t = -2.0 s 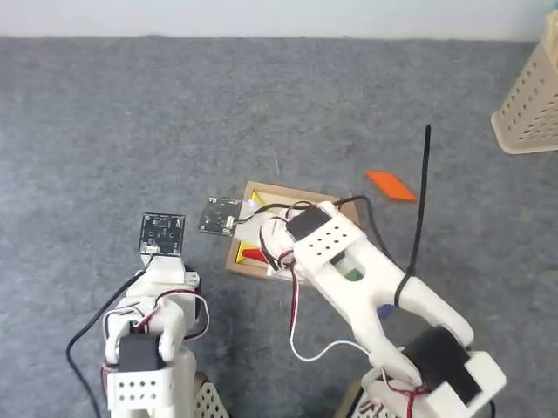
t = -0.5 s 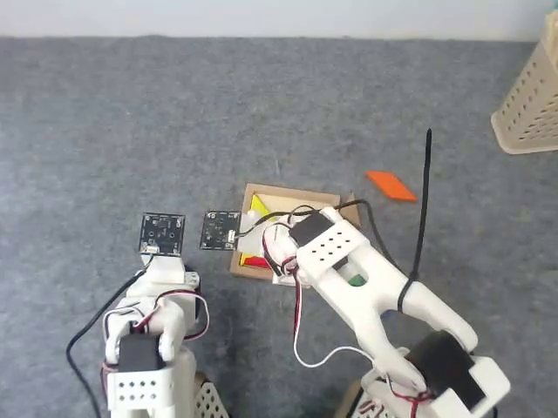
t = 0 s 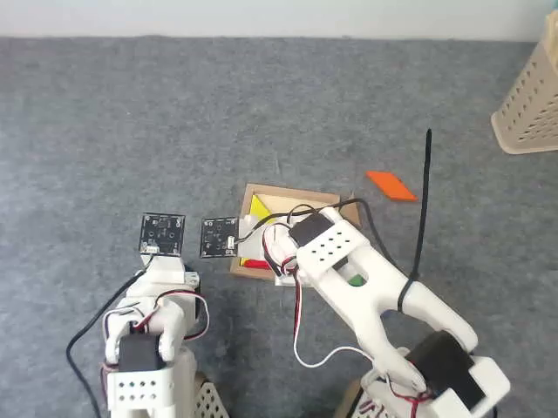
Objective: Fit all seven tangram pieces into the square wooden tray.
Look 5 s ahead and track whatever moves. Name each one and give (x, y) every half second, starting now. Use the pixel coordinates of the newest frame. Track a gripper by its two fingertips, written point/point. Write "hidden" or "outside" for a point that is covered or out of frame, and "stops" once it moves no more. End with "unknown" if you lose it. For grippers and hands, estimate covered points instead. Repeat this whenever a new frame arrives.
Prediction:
orange parallelogram: (391, 185) (391, 185) (391, 185) (391, 185) (391, 185) (391, 185) (391, 185) (391, 185) (391, 188) (372, 200) (342, 217)
right gripper: (285, 271)/(287, 239) (284, 271)/(288, 238) (291, 259)/(302, 232) (298, 247)/(313, 226) (304, 239)/(320, 220) (310, 231)/(327, 213) (351, 207)/(368, 188) (375, 197)/(393, 178) (382, 197)/(399, 181) (363, 205)/(381, 194) (332, 219)/(352, 212)

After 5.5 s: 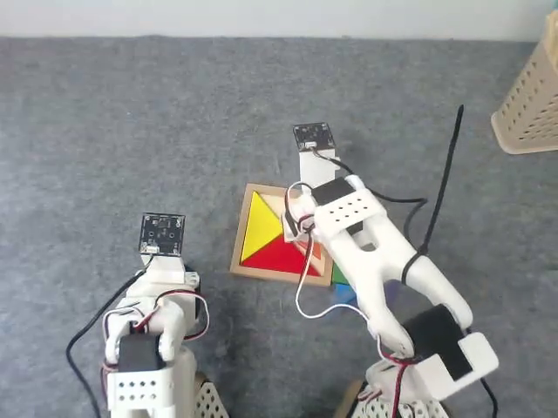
orange parallelogram: (311, 233) (313, 240) (315, 245) stops
small brown triangle: hidden hidden hidden hidden (350, 211) (350, 211) (350, 211) (350, 211) (350, 211) (353, 210) (366, 209)
right gripper: (301, 233)/(322, 231) (302, 237)/(324, 235) (304, 244)/(326, 241) (307, 250)/(328, 246) (314, 253)/(332, 248) (328, 256)/(346, 250) (341, 259)/(359, 253) (346, 247)/(364, 241) (345, 226)/(363, 219) (347, 208)/(365, 202) (359, 206)/(378, 202)

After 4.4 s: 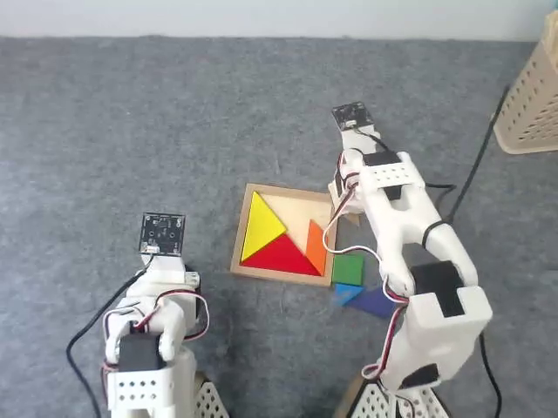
small brown triangle: (350, 211) (364, 209) hidden hidden hidden hidden hidden hidden hidden hidden hidden
right gripper: (344, 208)/(363, 202) (357, 207)/(375, 202) (356, 208)/(375, 202) (352, 209)/(372, 203) (351, 211)/(369, 204) (353, 210)/(369, 204) (353, 211)/(369, 205) (330, 221)/(346, 217) (291, 238)/(307, 233) stops

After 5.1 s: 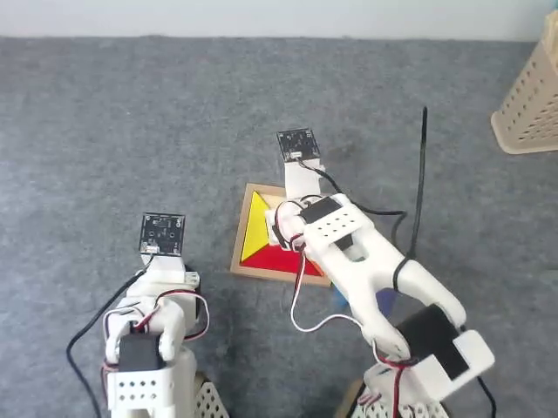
right gripper: (289, 237)/(306, 233) (297, 245)/(313, 239) (297, 249)/(313, 243) (300, 249)/(315, 242) (302, 245)/(317, 239) (303, 241)/(318, 236) (305, 241)/(319, 236) (305, 244)/(319, 239) (306, 248)/(319, 241) (304, 246)/(317, 239) (302, 243)/(316, 237)

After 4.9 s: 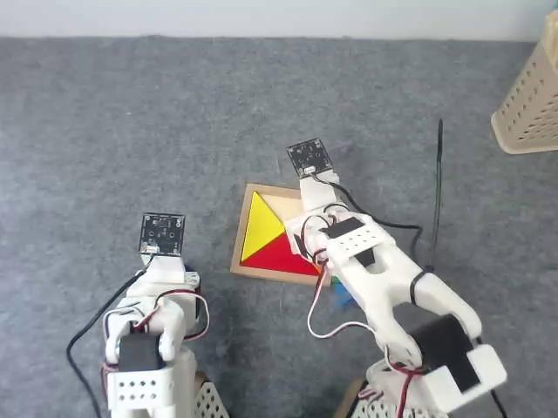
green square: (348, 269) (348, 269) (348, 269) (348, 269) (348, 269) hidden hidden hidden hidden (376, 247) hidden
small light blue triangle: (346, 293) (346, 293) (346, 293) (346, 293) (346, 293) (346, 293) (346, 293) hidden (365, 295) stops
right gripper: (302, 242)/(316, 236) (302, 245)/(316, 239) (328, 252)/(343, 244) (355, 259)/(371, 250) (358, 270)/(378, 256) (339, 282)/(362, 259) (336, 286)/(357, 260) (338, 287)/(357, 260) (356, 276)/(378, 254) (354, 249)/(377, 229) (357, 248)/(381, 228)

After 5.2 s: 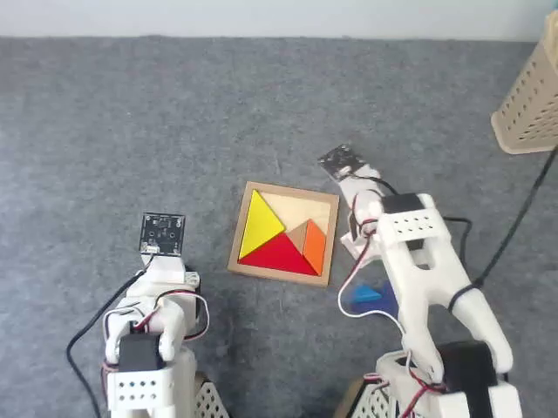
right gripper: (359, 255)/(384, 234) (361, 261)/(386, 239) (363, 259)/(385, 239) (338, 244)/(360, 225) (286, 227)/(309, 208) (282, 224)/(304, 205) (279, 223)/(302, 204) (279, 223)/(302, 204) (280, 222)/(304, 202) (279, 225)/(304, 204) (296, 244)/(318, 223)

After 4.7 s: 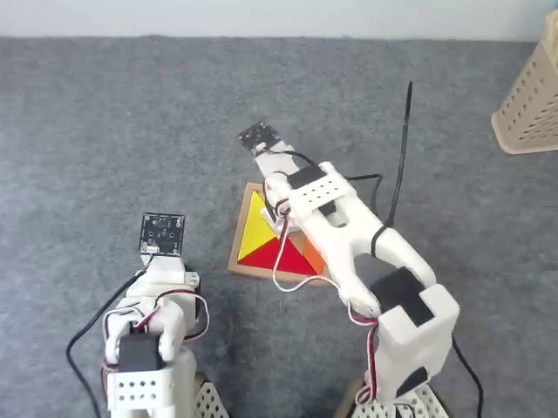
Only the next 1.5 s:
right gripper: (279, 226)/(303, 206) (307, 255)/(328, 234) (335, 284)/(352, 262) (363, 313)/(376, 289)

